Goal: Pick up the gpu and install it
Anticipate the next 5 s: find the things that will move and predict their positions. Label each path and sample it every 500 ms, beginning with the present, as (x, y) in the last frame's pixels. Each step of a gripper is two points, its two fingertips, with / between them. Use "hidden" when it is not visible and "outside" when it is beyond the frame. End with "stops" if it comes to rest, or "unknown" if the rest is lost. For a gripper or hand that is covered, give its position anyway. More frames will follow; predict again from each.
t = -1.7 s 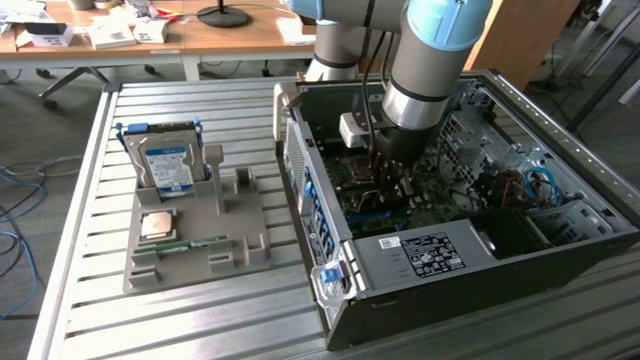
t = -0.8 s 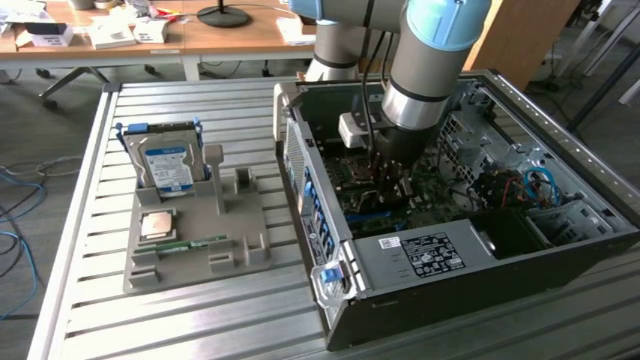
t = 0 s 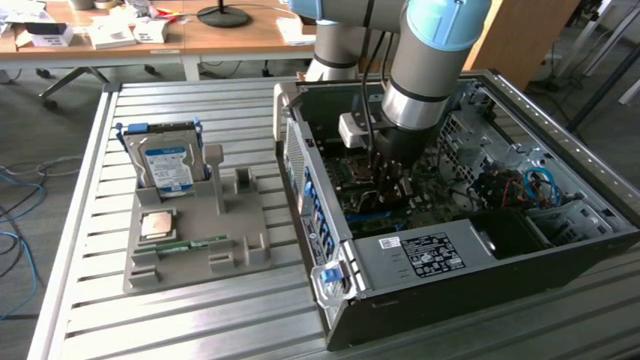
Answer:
gripper: (375, 198)/(379, 206) (375, 198)/(379, 206) (375, 198)/(379, 206) (374, 196)/(380, 207) (375, 195)/(380, 206) (376, 192)/(381, 203) (377, 187)/(383, 199) (379, 181)/(385, 192) (381, 175)/(387, 186) (383, 170)/(389, 182) (385, 165)/(391, 177)

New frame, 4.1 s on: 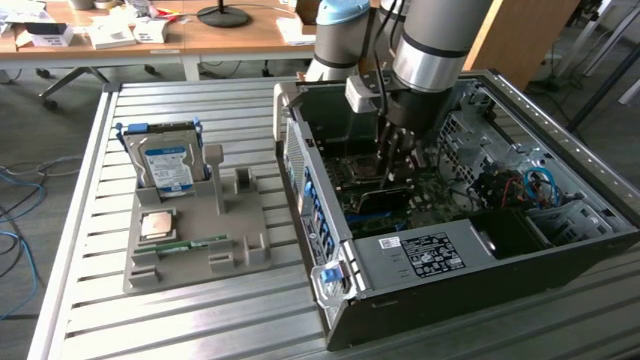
gripper: (382, 174)/(387, 185) (383, 169)/(389, 181) (385, 164)/(391, 175) (387, 158)/(393, 169) (388, 154)/(395, 165) (388, 154)/(395, 165) (388, 154)/(395, 165) (388, 154)/(395, 165) (391, 158)/(392, 161) stops

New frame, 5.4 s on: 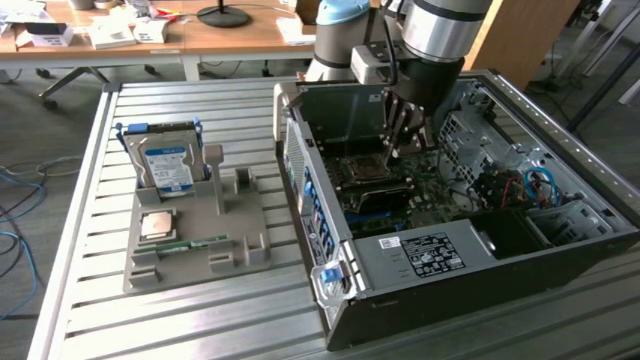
gripper: (390, 163)/(390, 163) (389, 166)/(389, 166) (388, 170)/(388, 170) (387, 172)/(387, 172) (386, 175)/(386, 175) (386, 175)/(386, 176) (383, 176)/(383, 176) (381, 178)/(381, 178) (379, 181)/(379, 181) stops

